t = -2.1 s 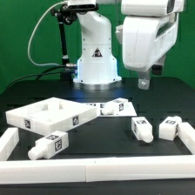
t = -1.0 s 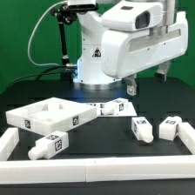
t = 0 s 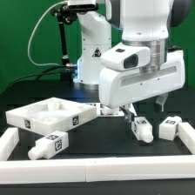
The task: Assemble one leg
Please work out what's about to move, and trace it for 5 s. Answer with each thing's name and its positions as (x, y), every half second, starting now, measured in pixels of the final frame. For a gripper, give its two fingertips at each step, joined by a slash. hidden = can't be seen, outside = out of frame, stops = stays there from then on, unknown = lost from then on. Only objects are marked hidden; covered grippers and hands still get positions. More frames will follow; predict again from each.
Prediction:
white table leg with tags: (142, 129) (143, 124) (145, 120) (149, 105) (149, 106) (148, 108) stops
white table leg with tags: (170, 128) (171, 127) (172, 126) (173, 125) (173, 125) (173, 125) (173, 125) (173, 125) (173, 125) (173, 124) (171, 123)
gripper: (132, 120)/(156, 112) (129, 130)/(153, 122) (137, 127)/(147, 124) (144, 101)/(155, 100) (143, 103)/(154, 102) (143, 106)/(154, 105) (136, 103)/(157, 103) (158, 95)/(186, 97) (168, 100)/outside (160, 107)/(189, 110) (165, 123)/(193, 127)

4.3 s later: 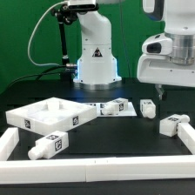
white table leg with tags: (173, 125) (172, 123) (170, 122) (170, 120) (172, 116) (174, 112) (172, 112) stops
gripper: (167, 100)/outside (164, 119)/(193, 122) (171, 124)/(188, 126) (163, 115)/(175, 117) (167, 104)/(179, 105) (170, 109)/(182, 110) (151, 93)/(178, 94) (129, 87)/(157, 87) (107, 87)/(135, 84) (82, 92)/(109, 87) (70, 98)/(96, 92)

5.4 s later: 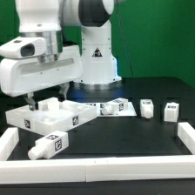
white square tabletop: (51, 116) (51, 116) (52, 116) (53, 115) (83, 119) (114, 123) (139, 136) (148, 141) (149, 139) (149, 135) (149, 131)
gripper: (34, 110)/(56, 102) (27, 114)/(49, 106) (13, 129)/(34, 119) (20, 125)/(27, 122) (24, 112)/(26, 112) (62, 117)/(65, 117) (97, 136)/(100, 136) (97, 138)/(100, 137) (105, 143)/(107, 143) (99, 142)/(116, 143) (109, 107)/(142, 110)

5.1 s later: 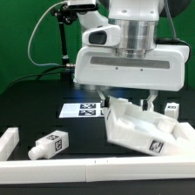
white square tabletop: (149, 131) (145, 143) stops
gripper: (108, 108)/(141, 110) (104, 106)/(137, 110) (140, 94)/(171, 101) (137, 95)/(168, 101) (155, 87)/(185, 93) (164, 90)/(193, 94) (167, 88)/outside (161, 93)/(190, 96) (156, 102)/(184, 105) (158, 106)/(186, 111) (160, 111)/(187, 115)

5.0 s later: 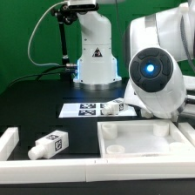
white table leg with tags: (172, 112) (171, 109) (170, 93) (169, 85) (167, 81) (176, 91) (184, 99) (184, 107) (181, 116) (181, 121) (181, 126)
gripper: (160, 111)/(187, 115) (167, 113)/(178, 115) (162, 89)/(175, 90) (164, 86)/(178, 86) (165, 71)/(182, 69) (161, 84)/(178, 81) (177, 82)/(193, 80) (178, 92)/(193, 91) (174, 99)/(190, 98) (175, 105)/(191, 104) (174, 113)/(189, 112)

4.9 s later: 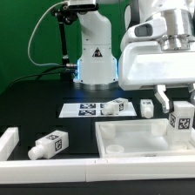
white table leg with tags: (181, 125) (182, 128) (180, 128) (180, 128) (181, 128) (184, 129) (185, 130) (186, 131) stops
white square tabletop: (143, 142) (144, 143) (144, 143) (144, 143) (144, 143) (147, 143) (150, 143) stops
gripper: (173, 112)/(189, 111) (172, 114)/(193, 113) (164, 116)/outside (165, 115)/outside (172, 116)/(193, 116) (178, 116)/outside (179, 117)/(190, 120) (170, 116)/outside (170, 118)/outside (171, 123)/outside (179, 122)/outside

